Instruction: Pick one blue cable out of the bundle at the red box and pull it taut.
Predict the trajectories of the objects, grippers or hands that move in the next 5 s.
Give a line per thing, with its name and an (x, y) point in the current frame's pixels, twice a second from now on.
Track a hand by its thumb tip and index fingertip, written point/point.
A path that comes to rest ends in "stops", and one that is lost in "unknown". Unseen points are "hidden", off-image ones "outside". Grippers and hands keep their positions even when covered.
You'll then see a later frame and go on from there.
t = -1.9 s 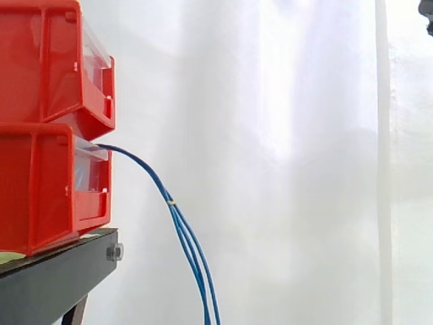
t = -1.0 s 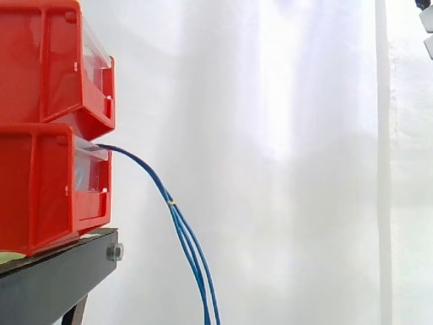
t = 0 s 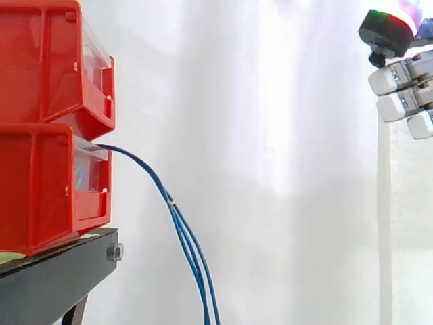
five-fingered robot hand: (432, 0)/(384, 3) (432, 0)/(363, 33) (427, 0)/(337, 61) (409, 17)/(313, 91) (384, 59)/(289, 132) (354, 111)/(264, 181) (294, 171)/(207, 244) (236, 178)/(150, 244) (212, 182)/(138, 230) (209, 198)/(156, 219) (209, 200)/(155, 222)

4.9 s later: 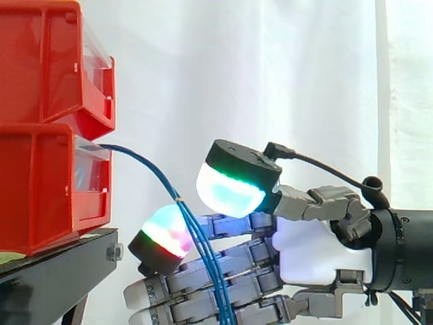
blue cable: (187, 211) (174, 213) (175, 214) (172, 213) (175, 210) (185, 205) (195, 199) (207, 192) (219, 186) (232, 179) (248, 157)
blue cable: (185, 213) (171, 215) (172, 215) (171, 214) (173, 212) (181, 208) (189, 205) (202, 197) (216, 189) (231, 180) (250, 159)
blue cable: (189, 211) (176, 213) (177, 214) (173, 212) (176, 209) (190, 204) (203, 199) (214, 194) (225, 188) (235, 182) (257, 164)
five-fingered robot hand: (211, 198)/(158, 219) (202, 209)/(144, 232) (201, 208)/(142, 230) (192, 214)/(140, 222) (189, 211)/(140, 212) (195, 192)/(144, 199) (200, 173)/(148, 187) (211, 170)/(165, 182) (222, 171)/(185, 179) (234, 172)/(204, 176) (260, 157)/(234, 164)

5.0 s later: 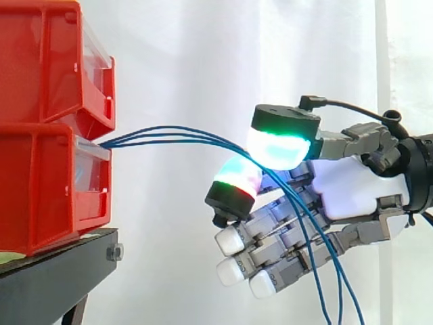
blue cable: (248, 157) (246, 154) (250, 155) (254, 156) (254, 155) (253, 155) (250, 153) (245, 149) (242, 146) stops
blue cable: (250, 159) (249, 158) (252, 158) (254, 158) (253, 157) (252, 156) (242, 164) (218, 185) (197, 202) (188, 202) (182, 202)
five-fingered robot hand: (260, 157)/(234, 164) (260, 156)/(234, 162) (268, 158)/(235, 161) (273, 158)/(236, 159) (267, 154)/(236, 159) (261, 150)/(237, 158) (259, 150)/(236, 157) (262, 153)/(232, 155) (264, 155)/(230, 154) (260, 150)/(230, 153) (256, 147)/(230, 153)

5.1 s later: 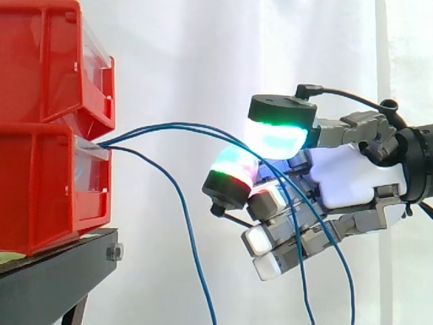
blue cable: (240, 142) (242, 143) (249, 147) (245, 143) (251, 147) (248, 142) (247, 138) (247, 133) (257, 136) (264, 137) (270, 135)
blue cable: (184, 202) (182, 204) (181, 203) (182, 204) (181, 204) (181, 204) (178, 206) (173, 209) stops
blue cable: (258, 157) (258, 157) (258, 156) (258, 156) (258, 152) (262, 154) (256, 169) (241, 189) (236, 194) (238, 196) (241, 198)
five-fingered robot hand: (256, 147)/(231, 152) (262, 146)/(231, 152) (264, 136)/(231, 150) (268, 150)/(231, 149) (279, 146)/(231, 148) (267, 145)/(233, 147) (270, 146)/(234, 143) (281, 149)/(234, 139) (269, 127)/(235, 137) (264, 124)/(236, 138) (261, 119)/(236, 137)

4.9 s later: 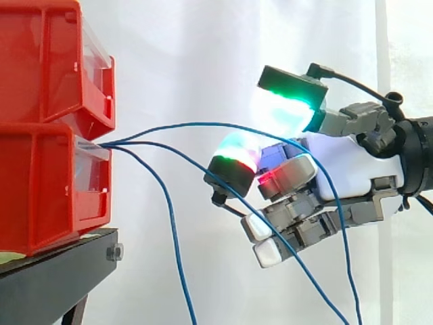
blue cable: (269, 135) (273, 134) (275, 139) (265, 128) (257, 119) (263, 123) (276, 116) (296, 118) (297, 148) (293, 163) (293, 160)
blue cable: (240, 198) (242, 198) (244, 199) (234, 202) (222, 205) (204, 207) (197, 209) stops
five-fingered robot hand: (262, 120)/(235, 137) (259, 117)/(239, 135) (256, 125)/(242, 135) (250, 114)/(241, 128) (246, 105)/(239, 122) (245, 108)/(239, 121) (253, 102)/(248, 114) (274, 105)/(268, 117) (290, 141)/(286, 151) (295, 158)/(290, 168) (292, 154)/(286, 165)

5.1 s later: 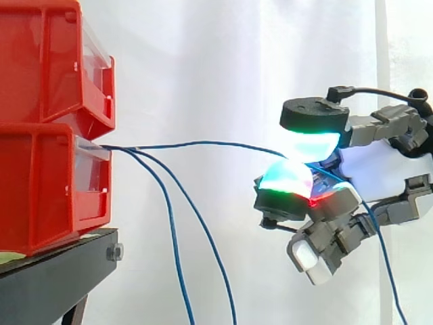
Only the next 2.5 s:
robot's hand: (331, 176) (323, 180) stops

